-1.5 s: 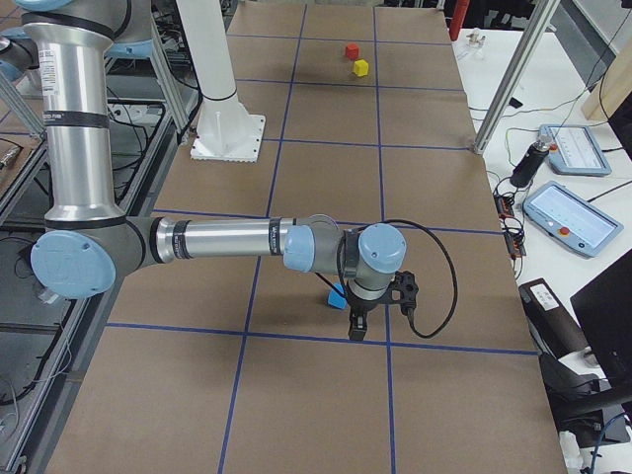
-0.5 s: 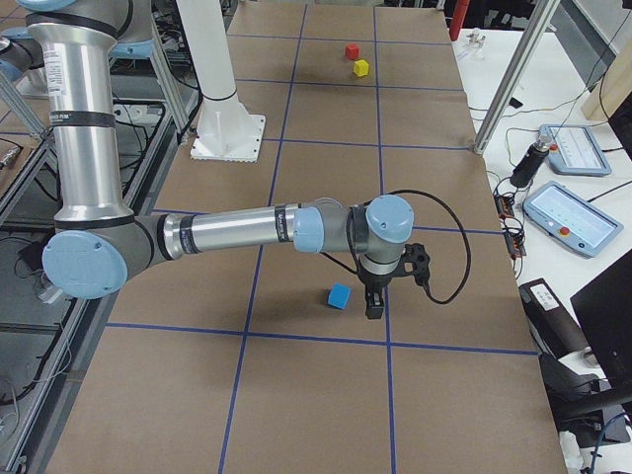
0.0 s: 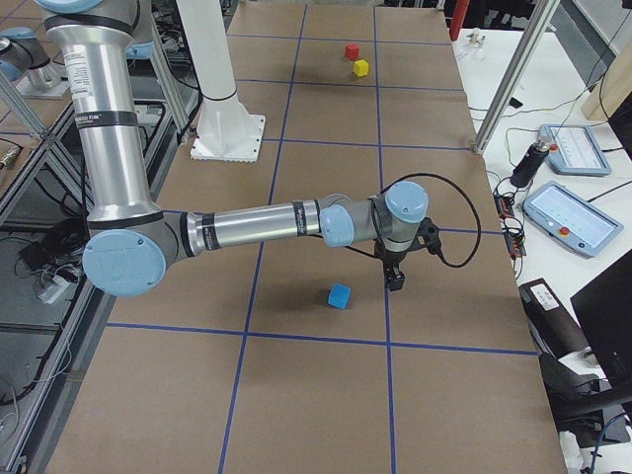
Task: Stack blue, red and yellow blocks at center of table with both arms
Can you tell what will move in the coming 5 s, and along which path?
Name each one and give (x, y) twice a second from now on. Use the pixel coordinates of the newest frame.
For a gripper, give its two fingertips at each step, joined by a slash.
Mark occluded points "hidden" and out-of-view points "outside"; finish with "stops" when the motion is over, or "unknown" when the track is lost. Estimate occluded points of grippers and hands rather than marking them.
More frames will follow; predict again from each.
blue block: (339, 296) (339, 296) (339, 296) (339, 296) (339, 296) (339, 296) (339, 295) (345, 285) (372, 231) (369, 196) (365, 161)
robot's right gripper: (378, 256)/(388, 286) (359, 263)/(374, 288) (345, 269)/(362, 292) (336, 276)/(356, 297) (333, 277)/(354, 297) (329, 280)/(350, 301) (330, 285)/(347, 302) (338, 281)/(349, 294) (369, 222)/(378, 236) (372, 163)/(376, 174) (367, 136)/(367, 146)

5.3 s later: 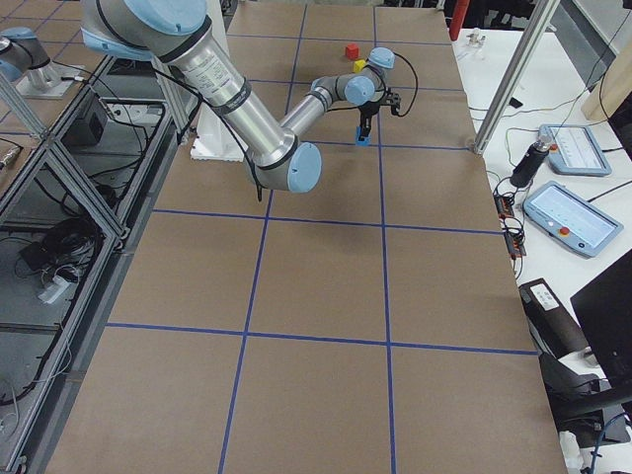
robot's left gripper: outside outside outside outside outside outside (363, 3)/(363, 12) (352, 26)/(356, 35) (352, 37)/(357, 46) (351, 41)/(356, 51) (349, 45)/(353, 55)
robot's right gripper: (361, 131)/(361, 140) (354, 133)/(355, 142) (353, 132)/(354, 142) (351, 133)/(352, 142) (351, 130)/(352, 144) (355, 123)/(356, 139) (377, 117)/(377, 135) (391, 147)/(396, 168) (395, 164)/(401, 184) stops

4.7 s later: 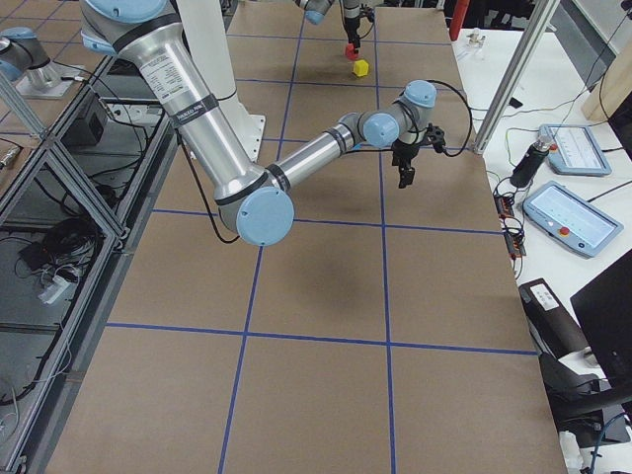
red block: (352, 51) (352, 50) (352, 49) (355, 59) (359, 69) hidden hidden hidden hidden hidden hidden
robot's left gripper: (351, 42)/(355, 52) (349, 48)/(352, 56) (349, 46)/(352, 52) (362, 28)/(363, 36) (360, 58)/(362, 66) (356, 97)/(358, 106) (357, 120)/(359, 128) (353, 125)/(356, 134) (351, 127)/(353, 135) (349, 126)/(352, 137) (350, 120)/(355, 135)

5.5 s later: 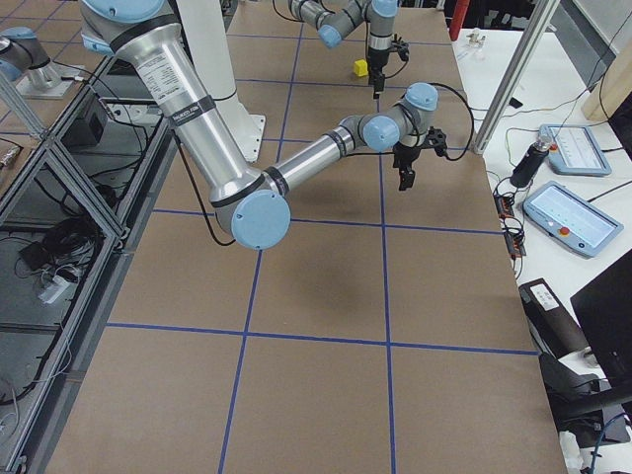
robot's left gripper: (370, 87)/(375, 100) (376, 42)/(377, 54) (368, 42)/(370, 54) (367, 51)/(373, 62) (363, 54)/(368, 65) (359, 59)/(364, 70) (356, 62)/(361, 73) (355, 62)/(361, 73) (355, 62)/(360, 73) (356, 61)/(361, 71) (361, 59)/(364, 66)

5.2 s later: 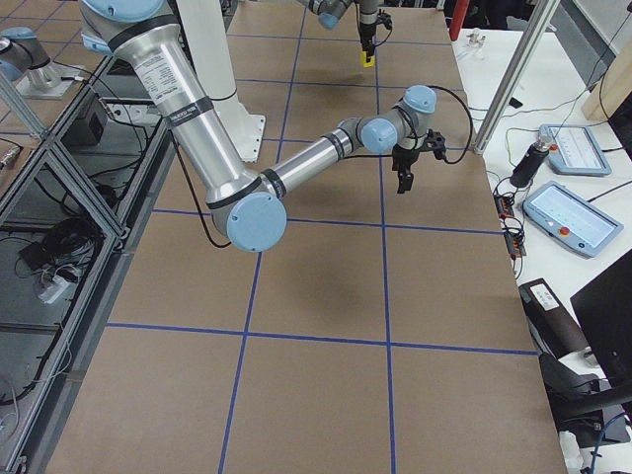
yellow block: (367, 59) (368, 56) (366, 63) (360, 87) (355, 109) (356, 116) stops
robot's left gripper: (364, 54)/(368, 61) (371, 39)/(374, 47) (361, 60)/(364, 68) (350, 88)/(353, 97) (352, 104)/(355, 113) (353, 111)/(357, 120) (353, 115)/(357, 124) (351, 115)/(355, 124) (351, 113)/(355, 125) (350, 105)/(356, 120) (356, 68)/(359, 82)
robot's right gripper: (395, 171)/(400, 192) (395, 170)/(401, 191) (401, 183)/(407, 206) (411, 216)/(417, 242) (411, 261)/(417, 293) (403, 275)/(409, 308) (403, 275)/(409, 308) (404, 274)/(410, 308) (404, 274)/(410, 308) (405, 275)/(411, 309) (406, 281)/(410, 317)

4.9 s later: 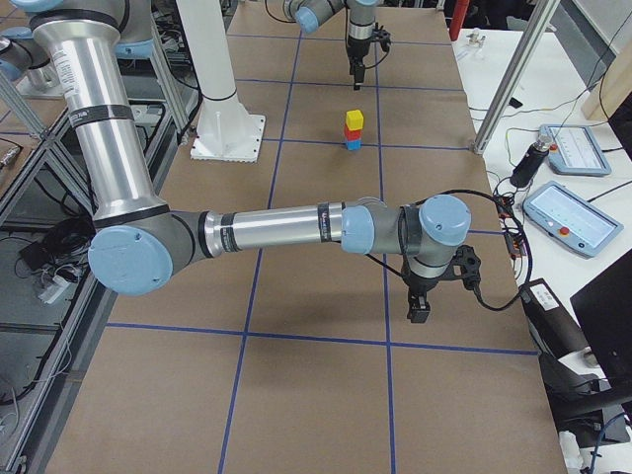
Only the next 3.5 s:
robot's left gripper: (354, 73)/(357, 87) (379, 28)/(376, 40) (380, 4)/(376, 13) outside/(365, 1) outside stops
robot's right gripper: (407, 280)/(411, 316) (389, 287)/(391, 323) (374, 290)/(375, 326) (366, 292)/(366, 328) (360, 293)/(360, 329) (359, 294)/(358, 331) (350, 299)/(348, 335) (342, 304)/(339, 340)

